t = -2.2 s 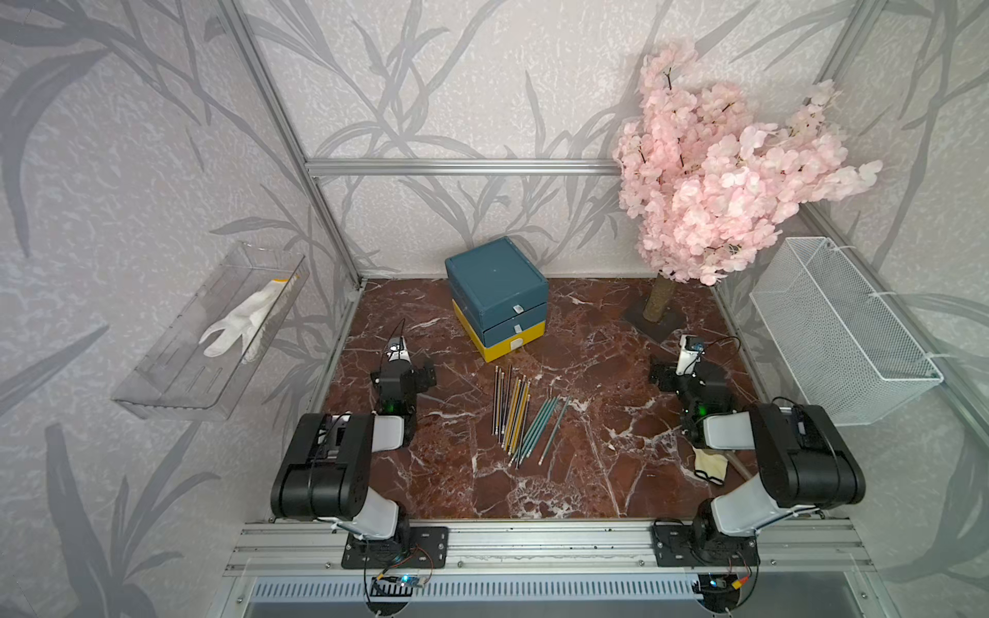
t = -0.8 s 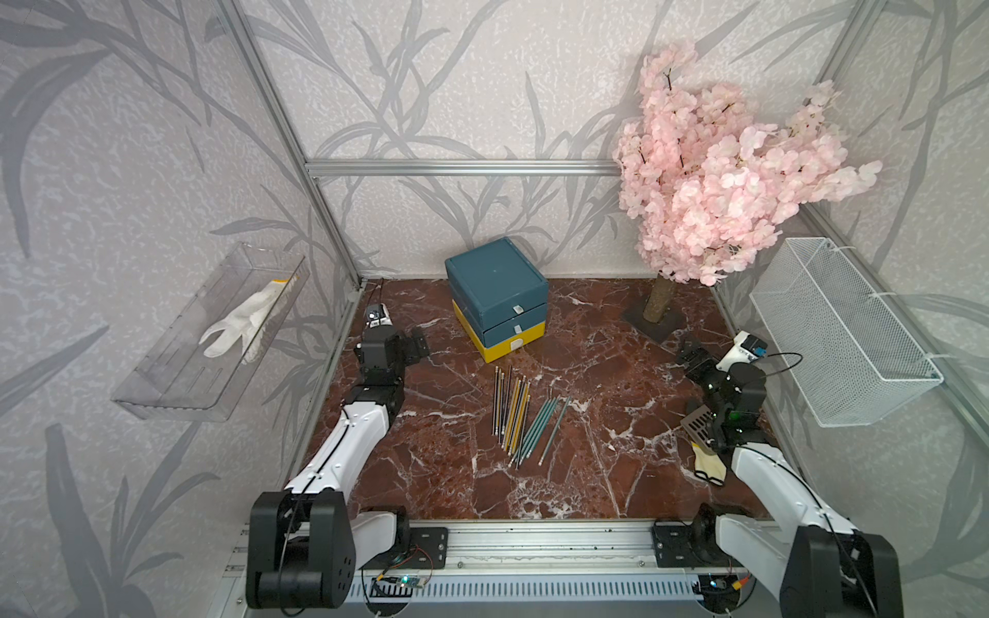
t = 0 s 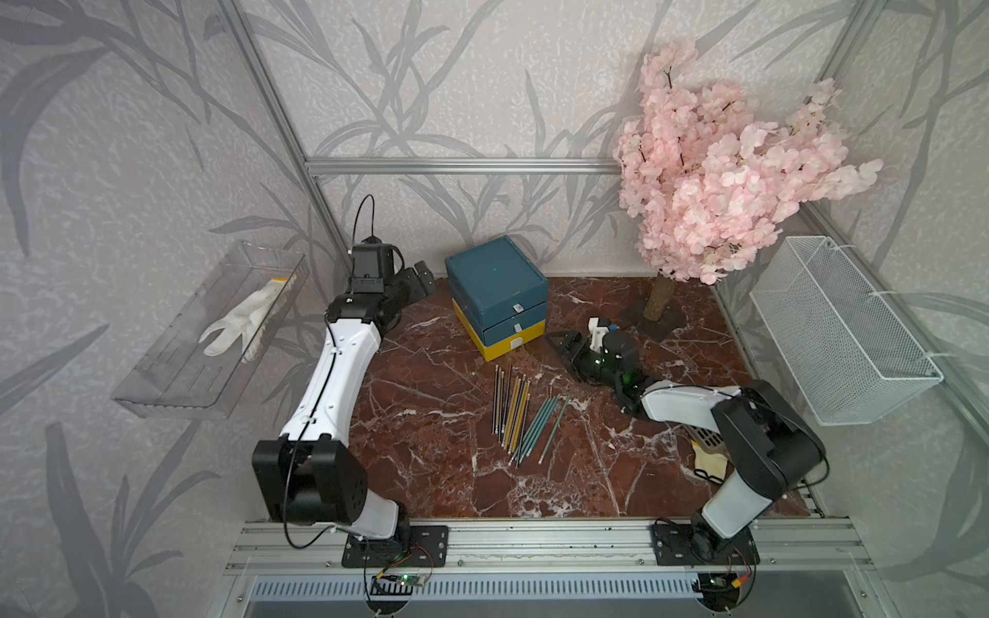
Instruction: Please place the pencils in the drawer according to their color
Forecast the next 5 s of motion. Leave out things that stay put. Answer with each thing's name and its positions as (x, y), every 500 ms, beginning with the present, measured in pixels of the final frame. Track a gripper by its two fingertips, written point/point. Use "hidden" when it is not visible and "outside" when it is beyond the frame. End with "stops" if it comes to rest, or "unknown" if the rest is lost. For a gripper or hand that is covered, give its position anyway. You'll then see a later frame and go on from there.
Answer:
teal drawer: (501, 294) (501, 294) (501, 294) (501, 294) (501, 294) (513, 306) (526, 319) stops
robot's left gripper: (396, 294)/(432, 275) (422, 292)/(454, 275) (430, 294)/(462, 276) (432, 295)/(463, 278) (439, 296)/(470, 278) (445, 294)/(475, 275) (450, 291)/(479, 273) (452, 289)/(481, 271) (442, 284)/(475, 266) (432, 355)/(468, 339) (447, 408)/(484, 397)
robot's right gripper: (546, 336)/(557, 355) (527, 304)/(532, 325) (515, 304)/(518, 317) (512, 304)/(513, 310) (514, 306)/(514, 307) (530, 326)/(530, 327) (543, 342)/(543, 343) (553, 335)/(556, 362) (596, 358)/(626, 378) (620, 370)/(658, 381) (592, 402)/(626, 415)

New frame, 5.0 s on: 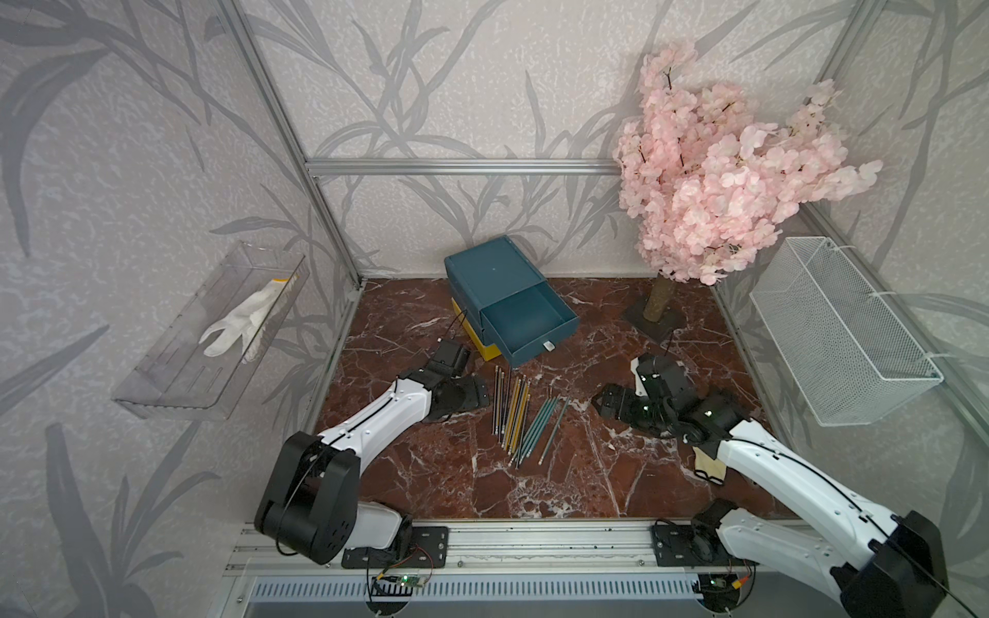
black pencil: (496, 400) (496, 400) (496, 400) (496, 400) (493, 400) (486, 400) (476, 402) (461, 385) (466, 331) (499, 289) (520, 296)
robot's left gripper: (447, 408)/(484, 397) (454, 409)/(489, 403) (458, 399)/(493, 395) (460, 405)/(495, 404) (461, 407)/(486, 405) (468, 407)/(477, 406) (471, 409)/(473, 409) (453, 393)/(454, 392) (460, 320)/(461, 320) (504, 283)/(505, 283) (525, 299)/(527, 299)
robot's right gripper: (592, 401)/(626, 415) (583, 406)/(617, 419) (581, 407)/(616, 419) (583, 410)/(618, 421) (584, 411)/(620, 422) (584, 408)/(619, 419) (584, 404)/(620, 415) (583, 404)/(618, 416) (573, 389)/(605, 402) (560, 367)/(589, 383) (556, 362)/(583, 380)

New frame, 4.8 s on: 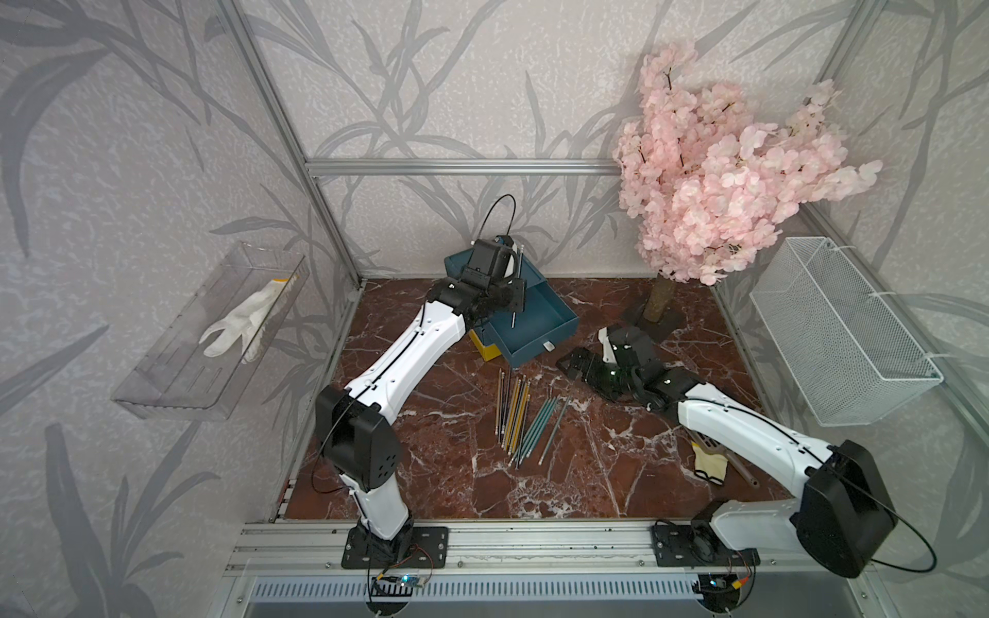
black pencil: (516, 289) (525, 307) (536, 324) stops
robot's left gripper: (519, 292)/(520, 292) (527, 309)/(528, 309) (517, 318)/(535, 323) (498, 304)/(530, 310) (449, 368)/(491, 367) (453, 406)/(493, 403) (429, 395)/(470, 384) (417, 404)/(456, 388) stops
robot's right gripper: (558, 363)/(585, 381) (556, 358)/(583, 376) (558, 353)/(584, 373) (557, 349)/(582, 368) (559, 356)/(584, 374) (552, 384)/(579, 400) (532, 432)/(555, 436) (516, 430)/(529, 432) stops

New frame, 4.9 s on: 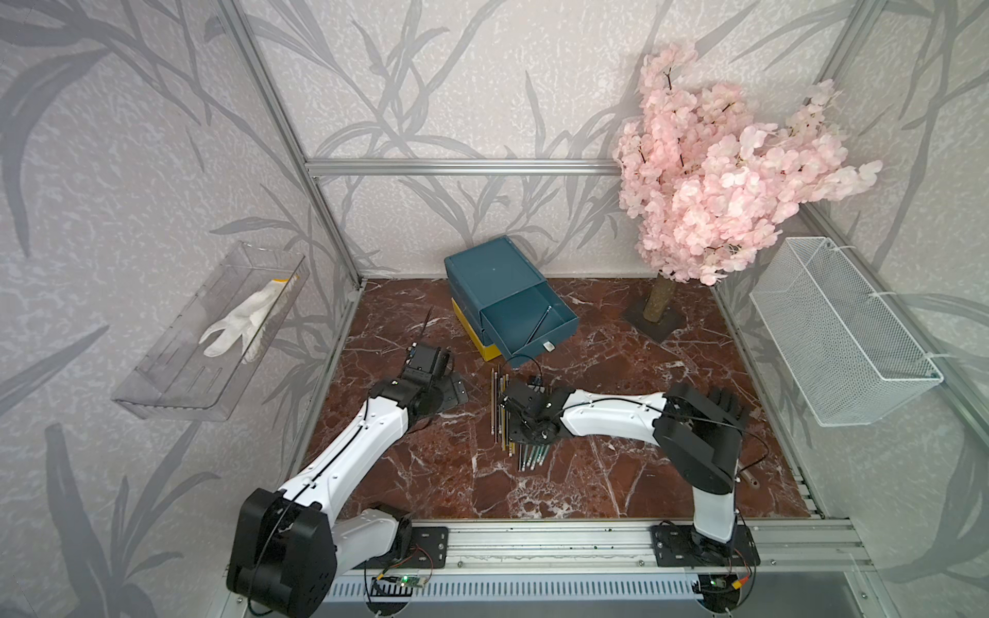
black pencil: (515, 422) (515, 423) (495, 423) (482, 400) (526, 319) (550, 306) (535, 311) (526, 318) stops
robot's left gripper: (420, 406)/(459, 390) (421, 406)/(459, 390) (419, 395)/(458, 378) (403, 350)/(440, 327) (416, 344)/(452, 323) (424, 345)/(459, 325) (426, 343)/(461, 323) (426, 343)/(461, 323) (427, 344)/(461, 324) (430, 378)/(465, 359) (451, 419)/(489, 406)
robot's right gripper: (519, 433)/(522, 434) (520, 433)/(523, 434) (495, 439)/(498, 439) (482, 403)/(484, 403) (534, 308)/(536, 309) (549, 303)/(551, 305) (530, 312)/(533, 314) (515, 305)/(531, 316) (517, 301)/(536, 313) (545, 352)/(565, 362) (561, 401)/(581, 406)

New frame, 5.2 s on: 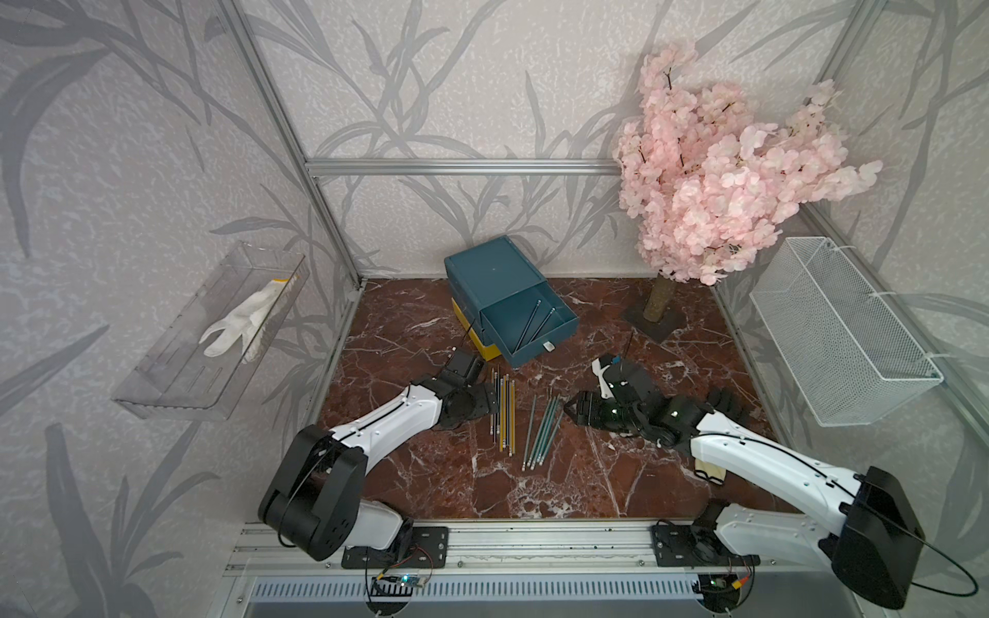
robot's left gripper: (459, 415)/(494, 404) (481, 409)/(496, 405) (492, 404)/(504, 402) (494, 401)/(505, 399) (497, 398)/(508, 396) (497, 401)/(506, 400) (488, 404)/(497, 402) (475, 407)/(485, 406) stops

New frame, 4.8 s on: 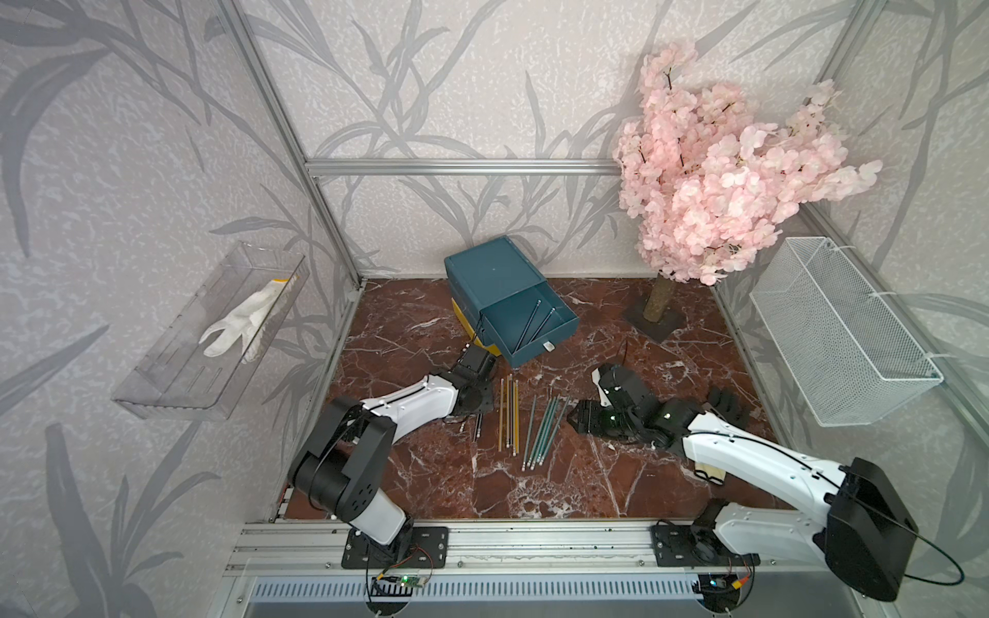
robot's left gripper: (473, 403)/(482, 402) (473, 407)/(481, 406) (475, 405)/(481, 404) (478, 405)/(480, 404) (477, 390)/(478, 390) (468, 406)/(484, 403) (480, 407)/(493, 406) (479, 408)/(492, 406) (483, 404)/(486, 404) (475, 404)/(476, 404) (463, 370)/(464, 370)
robot's right gripper: (568, 419)/(588, 423) (568, 418)/(588, 423) (568, 418)/(589, 422) (569, 418)/(589, 422) (561, 405)/(580, 412) (552, 397)/(571, 404) (556, 404)/(575, 411) (558, 406)/(577, 412) (559, 405)/(578, 412) (560, 402)/(579, 409) (554, 391)/(572, 399)

